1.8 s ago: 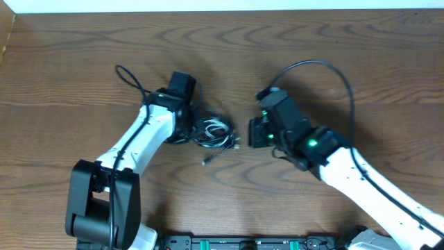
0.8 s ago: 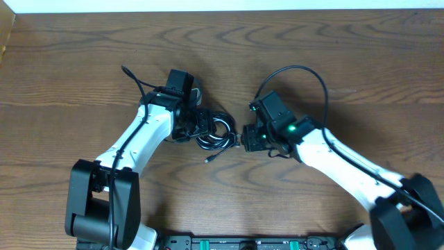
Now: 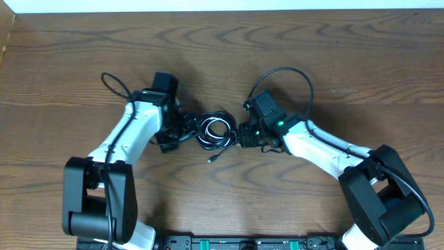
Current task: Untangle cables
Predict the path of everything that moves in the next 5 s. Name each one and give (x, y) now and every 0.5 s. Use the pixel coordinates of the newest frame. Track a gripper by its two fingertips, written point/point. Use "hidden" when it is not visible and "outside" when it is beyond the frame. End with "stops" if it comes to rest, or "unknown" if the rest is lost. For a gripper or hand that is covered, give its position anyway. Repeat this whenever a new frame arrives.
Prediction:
robot's left gripper: (179, 145)/(201, 134) (203, 148)/(222, 137) (217, 149)/(229, 139) (218, 144)/(226, 135) (220, 142)/(230, 138) (220, 139)/(231, 138) (221, 144)/(227, 144) (222, 143)/(228, 143) (225, 123)/(232, 123) (228, 111)/(235, 109) (219, 116)/(228, 112)
robot's right gripper: (238, 137)/(248, 137) (250, 126)/(266, 127) (259, 123)/(280, 124) (256, 124)/(275, 121) (247, 130)/(264, 124) stops

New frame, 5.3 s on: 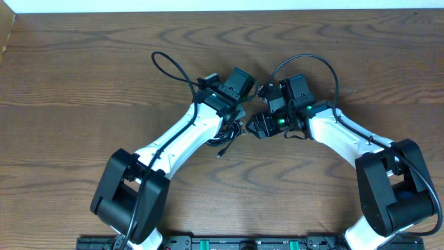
black cable: (221, 128) (216, 125) (233, 119) (238, 114) (243, 108) (253, 113) (269, 119) stops
white cable: (222, 128) (217, 126) (234, 123) (240, 117) (245, 110) (250, 118) (264, 124) stops
robot's left gripper: (219, 114)/(228, 109) (228, 116)/(229, 116) (242, 110)/(243, 109) (252, 112)/(253, 112) (253, 95)/(255, 95) (266, 95)/(267, 95) (276, 104)/(277, 104) (272, 110)/(273, 110) (273, 115)/(275, 115) (268, 120)/(269, 120) (268, 128)/(269, 128)
robot's right gripper: (247, 127)/(264, 121) (253, 123)/(270, 119) (258, 116)/(280, 119) (253, 115)/(272, 121) (267, 105)/(282, 122) (266, 103)/(278, 125) (266, 100)/(275, 124) (271, 112)/(271, 113) stops

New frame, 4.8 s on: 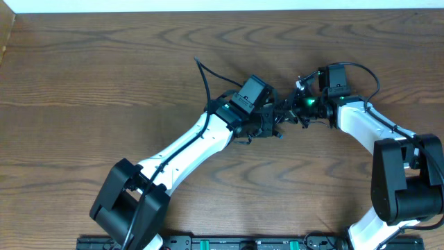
robot's left gripper: (268, 126)/(269, 126) (266, 136)/(268, 136) (259, 126)/(273, 127) (260, 119)/(263, 118) (263, 127)/(265, 127) (259, 135)/(263, 135) (250, 123)/(270, 121) (239, 126)/(259, 124) (243, 130)/(261, 128) (242, 146)/(254, 146) (241, 139)/(253, 138)
robot's right gripper: (270, 109)/(270, 110) (271, 109)/(272, 109) (271, 109)/(271, 109) (271, 109)/(271, 109) (271, 109)/(271, 109) (271, 109)/(272, 109) (271, 109)/(272, 109) (273, 107)/(283, 119) (281, 116)/(281, 117) stops

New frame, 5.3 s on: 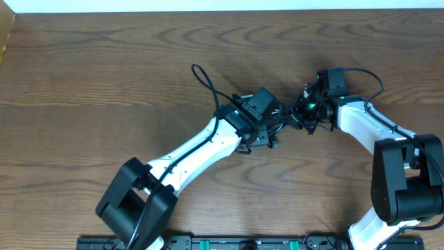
robot's left gripper: (248, 136)/(259, 135) (251, 133)/(263, 131) (257, 134)/(268, 132) (262, 136)/(274, 134) (263, 142)/(274, 139) (271, 142)/(273, 141) (271, 142)/(272, 142) (277, 130)/(278, 130) (275, 122)/(276, 122) (273, 127)/(274, 126) (277, 140)/(278, 140)

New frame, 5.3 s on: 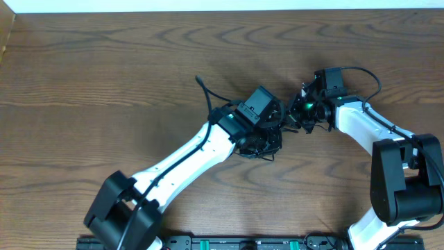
robot's left gripper: (277, 148)/(278, 148) (270, 145)/(282, 142) (264, 140)/(282, 134) (260, 124)/(272, 120) (257, 121)/(268, 117) (258, 120)/(271, 119) (256, 117)/(268, 116) (257, 111)/(269, 111) (255, 110)/(256, 110) (249, 99)/(250, 98) (229, 84)/(231, 83)

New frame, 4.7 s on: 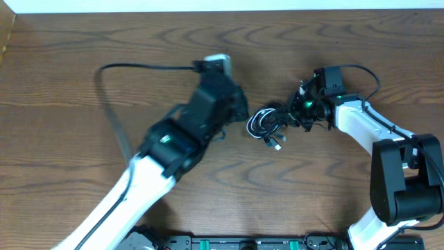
black cable: (269, 121) (270, 122) (270, 123) (271, 124) (272, 125) (273, 126) (272, 127) (272, 128) stops
robot's left gripper: (237, 85)/(238, 85) (222, 103)/(226, 103) (224, 144)/(244, 146) (228, 153)/(249, 158) (243, 147)/(264, 147) (249, 147)/(270, 143) (258, 157)/(277, 152) (255, 158)/(274, 154) (246, 160)/(265, 157) (243, 162)/(260, 158) (247, 162)/(257, 159)

